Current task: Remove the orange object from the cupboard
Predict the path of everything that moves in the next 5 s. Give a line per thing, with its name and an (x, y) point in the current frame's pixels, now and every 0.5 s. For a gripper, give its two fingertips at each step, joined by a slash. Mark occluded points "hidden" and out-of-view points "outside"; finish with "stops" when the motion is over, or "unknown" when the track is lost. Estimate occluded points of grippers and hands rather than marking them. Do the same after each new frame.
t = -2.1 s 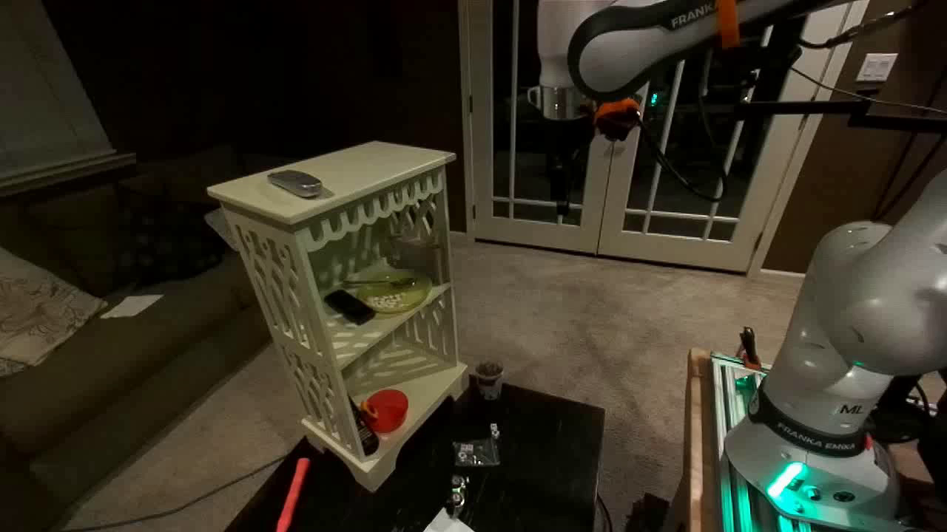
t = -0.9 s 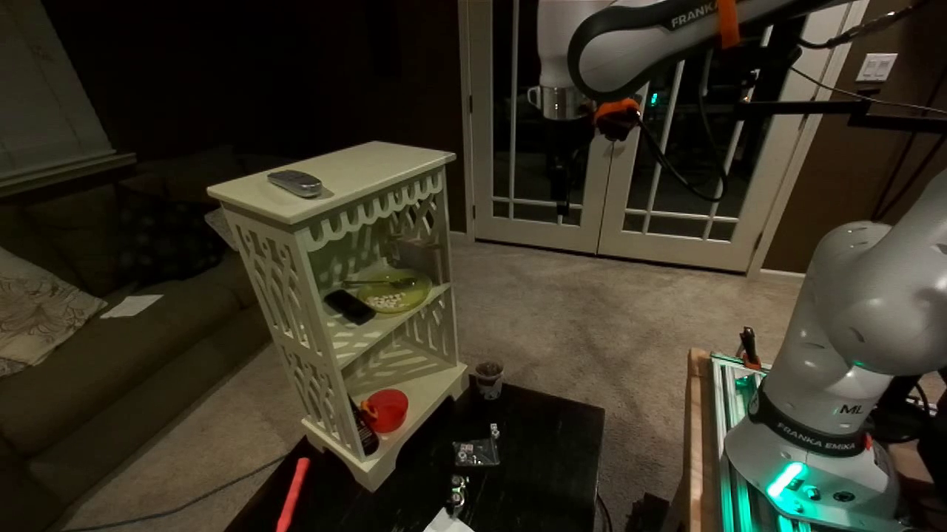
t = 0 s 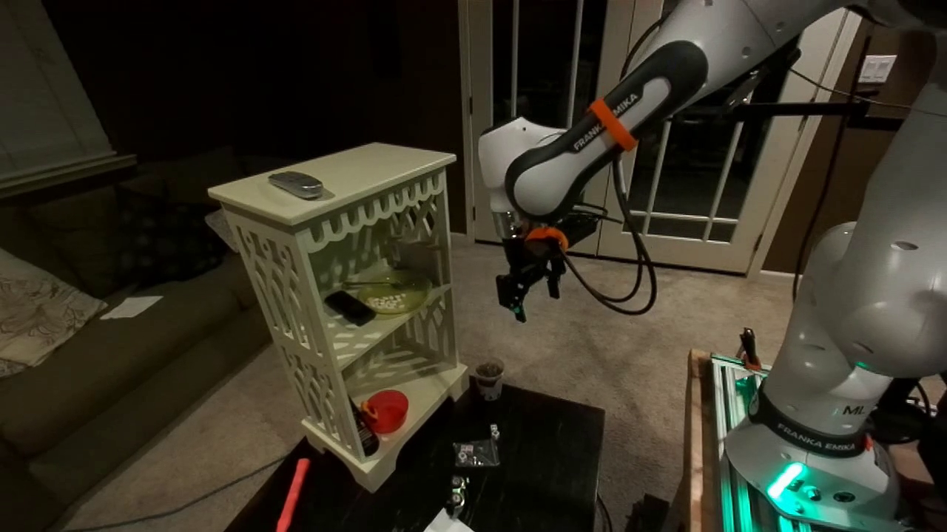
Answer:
gripper: (554, 294)/(523, 316) (544, 308)/(508, 323) (543, 362)/(504, 370) (524, 382)/(484, 382) (508, 410)/(467, 406) (470, 406)/(434, 390) (441, 399)/(408, 381) (429, 401)/(399, 380) (431, 415)/(403, 395) (434, 405)/(408, 384) (436, 413)/(409, 393)

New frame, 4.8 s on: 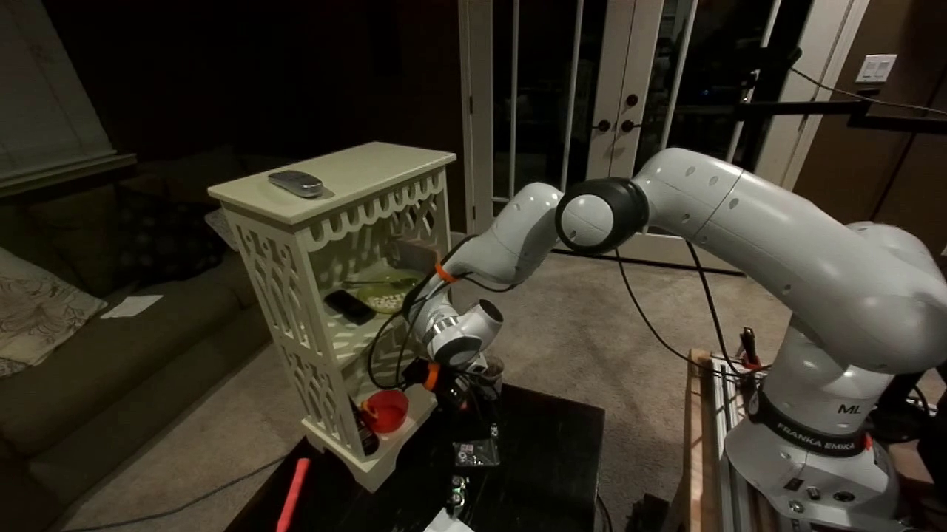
red plastic bowl: (385, 409) (385, 409) (385, 409) (386, 405) (387, 398) (390, 392) (400, 398) (430, 410) (466, 417) (484, 437) (478, 445)
small orange piece: (368, 409) (368, 409) (368, 409) (370, 406) (371, 401) (373, 396) (385, 404) (419, 417) (462, 429) (487, 448) (482, 454)
gripper: (434, 410)/(408, 389) (433, 415)/(407, 395) (423, 421)/(397, 400) (413, 422)/(389, 400) (408, 420)/(395, 410) (407, 402)/(406, 402) (418, 410)/(417, 410) (450, 420)/(449, 419) (487, 420)/(486, 420) (511, 441)/(510, 441) (507, 446)/(506, 446)

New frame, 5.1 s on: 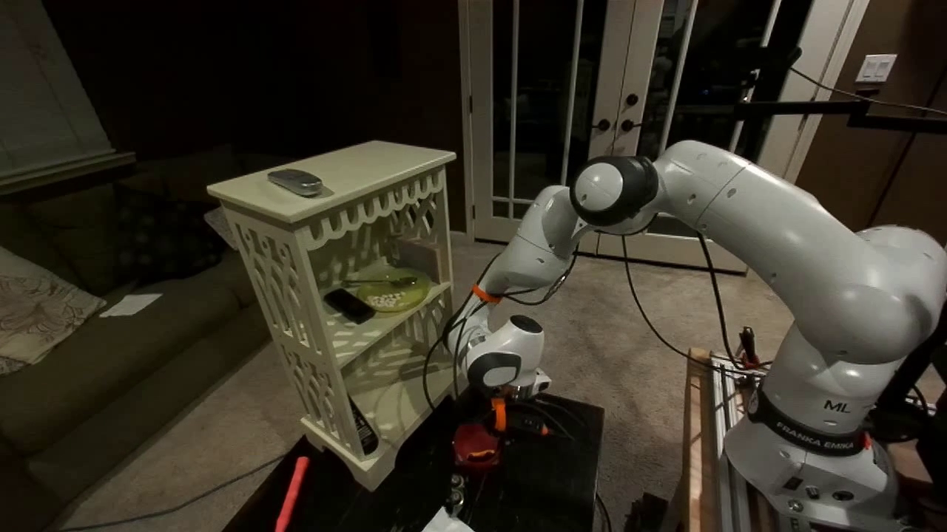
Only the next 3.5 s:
red plastic bowl: (476, 446) (492, 456) (506, 460) (519, 463) (533, 471) (542, 503) (543, 513) (543, 513)
small orange piece: (481, 455) (499, 465) (512, 469) (526, 474) (539, 483) (551, 516) (552, 526) (552, 526)
gripper: (504, 447)/(503, 447) (519, 459)/(518, 459) (518, 452)/(517, 452) (541, 450)/(540, 450) (557, 467)/(556, 467) (567, 494)/(561, 496) (557, 484)/(542, 491) unknown

